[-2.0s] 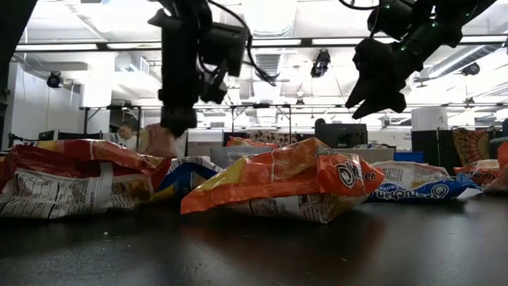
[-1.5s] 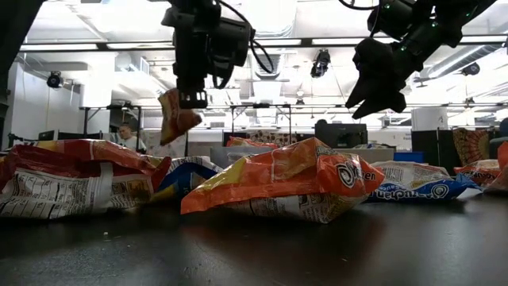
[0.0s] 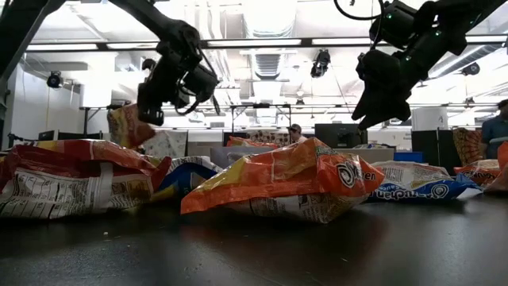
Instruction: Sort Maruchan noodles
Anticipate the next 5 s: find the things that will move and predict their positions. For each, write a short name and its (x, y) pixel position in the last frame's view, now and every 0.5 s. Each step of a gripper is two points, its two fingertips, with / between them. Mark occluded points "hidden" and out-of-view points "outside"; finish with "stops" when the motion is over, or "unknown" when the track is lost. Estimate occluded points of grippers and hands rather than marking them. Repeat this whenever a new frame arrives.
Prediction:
red noodle packet: (130, 127) (124, 137) hidden hidden hidden hidden hidden hidden hidden hidden hidden
left gripper: (144, 123)/(146, 122) (135, 143)/(138, 141) (137, 152)/(138, 150) (147, 155)/(144, 151) (160, 150)/(154, 144) (167, 142)/(163, 136) (185, 138)/(184, 133) (250, 126)/(251, 122) (267, 152)/(273, 147) (259, 172)/(268, 166) (259, 172)/(268, 167)
right gripper: (352, 118)/(358, 129) (350, 116)/(356, 127) (348, 115)/(354, 126) (347, 114)/(354, 125) (344, 112)/(351, 123) (340, 108)/(348, 119) (336, 105)/(345, 119) (347, 127)/(358, 140) (348, 153)/(364, 163) (334, 158)/(354, 169) (319, 154)/(343, 169)

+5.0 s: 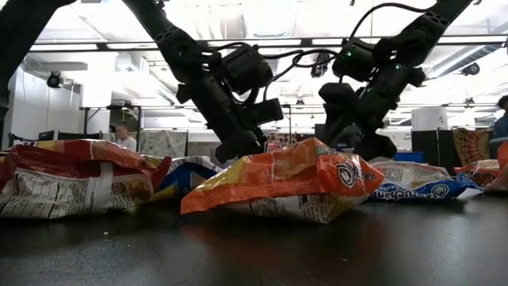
blue noodle packet: hidden hidden (313, 158) (318, 126) (337, 115) (349, 132) (354, 145) (360, 150) stops
left gripper: (259, 172)/(268, 167) (257, 172)/(265, 166) (256, 161)/(263, 155) (262, 115)/(265, 111) (258, 105)/(261, 101) (254, 113)/(257, 108) (254, 114)/(257, 109) (254, 115)/(257, 110) (252, 118)/(255, 114) (250, 119)/(253, 115) (252, 113)/(256, 108)
right gripper: (319, 154)/(343, 169) (313, 160)/(330, 171) (312, 153)/(320, 160) (309, 112)/(315, 115) (328, 98)/(334, 100) (342, 121)/(346, 122) (349, 141)/(354, 140) (353, 137)/(364, 135) (346, 115)/(358, 118) (359, 106)/(365, 117) (409, 118)/(414, 127)

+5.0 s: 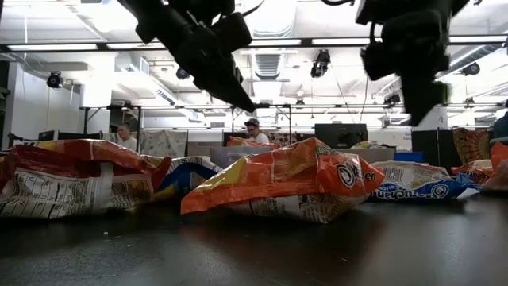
blue noodle packet: (418, 182) (418, 182) (418, 182) (413, 182) (402, 181) (386, 181) (386, 181) (384, 181) (381, 182) (378, 182) (376, 182)
orange noodle packet: (503, 168) (503, 168) (503, 168) (483, 168) (432, 168) (430, 171) (430, 171) (423, 171) (404, 172) (385, 172) (377, 172)
left gripper: (252, 113)/(256, 108) (255, 110)/(258, 105) (257, 107)/(261, 103) (260, 103)/(264, 98) (264, 97)/(268, 92) (271, 103)/(274, 98) (277, 111)/(280, 106) (286, 109)/(289, 105) (305, 108)/(308, 104) (324, 108)/(327, 104) (343, 124)/(346, 120)
right gripper: (409, 118)/(414, 127) (445, 139)/(450, 145) (480, 159)/(486, 164) (461, 162)/(467, 166) (360, 141)/(364, 143) (325, 116)/(328, 118) (425, 145)/(430, 147) (485, 173)/(491, 175) (447, 162)/(453, 163) (409, 152)/(415, 152) (390, 151)/(400, 152)

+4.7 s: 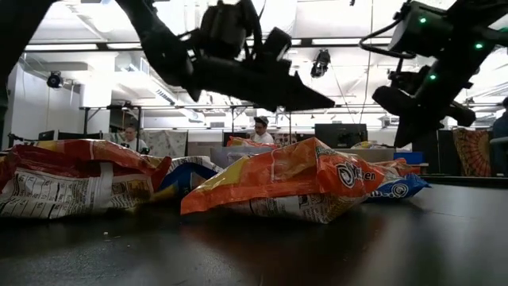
orange noodle packet: (377, 172) (377, 172) (376, 172) (371, 171) (361, 168) (357, 168) (355, 167) (350, 165) (345, 163) (337, 161) (336, 164)
left gripper: (331, 107)/(335, 103) (351, 136)/(353, 130) (351, 152)/(353, 147) (334, 165)/(337, 161) (307, 172)/(312, 167) (312, 162)/(317, 157) (332, 155)/(336, 151) (319, 165)/(323, 160) (306, 174)/(311, 170) stops
right gripper: (394, 148)/(400, 147) (388, 152)/(401, 156) (377, 158)/(396, 163) (371, 163)/(395, 170) (368, 164)/(393, 174) (367, 158)/(388, 168) (369, 150)/(389, 160) (363, 148)/(384, 159) (357, 147)/(380, 158) (343, 147)/(363, 157) (336, 149)/(357, 163)

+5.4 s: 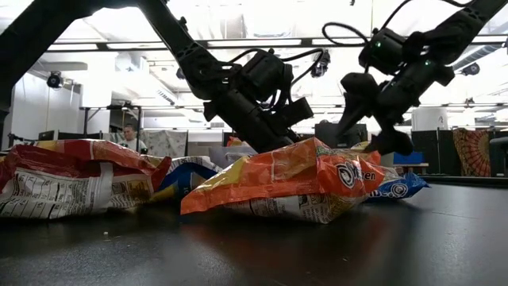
orange noodle packet: (338, 166) (336, 158) (335, 150) (334, 127) (335, 93) (334, 67) (332, 71) (325, 76) (298, 85) (271, 93) (242, 114)
left gripper: (303, 176)/(309, 172) (307, 161)/(311, 156) (311, 145)/(313, 141) (306, 112)/(308, 107) (296, 67)/(297, 61) (289, 36)/(291, 29) (294, 61)/(303, 49) (296, 82)/(308, 67) (277, 86)/(285, 75) (259, 89)/(263, 84) (237, 110)/(240, 106)
right gripper: (336, 137)/(358, 157) (330, 137)/(347, 152) (324, 138)/(336, 147) (324, 119)/(332, 125) (329, 86)/(334, 91) (332, 61)/(335, 65) (330, 65)/(331, 69) (328, 67)/(329, 72) (329, 66)/(331, 76) (331, 64)/(334, 80) (331, 64)/(334, 80)

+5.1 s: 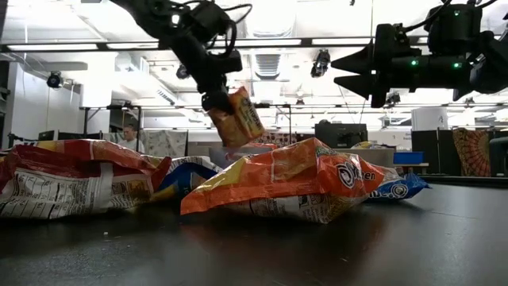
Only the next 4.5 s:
orange noodle packet: (237, 118) (233, 137) (238, 144) (240, 146) stops
left gripper: (232, 115)/(235, 111) (230, 135)/(233, 132) (237, 141)/(239, 137) (239, 142)/(243, 135) (242, 143)/(247, 133) (251, 131)/(254, 126) (255, 125)/(258, 122) (253, 120)/(256, 116) (248, 124)/(251, 120) (245, 130)/(248, 126)
right gripper: (331, 64)/(333, 80) (329, 75)/(333, 90) (329, 78)/(333, 93) (329, 78)/(333, 93) (329, 78)/(333, 93) (327, 57)/(329, 74) (325, 55)/(325, 72) (323, 67)/(323, 84) (315, 77)/(319, 92) (322, 93)/(331, 107)

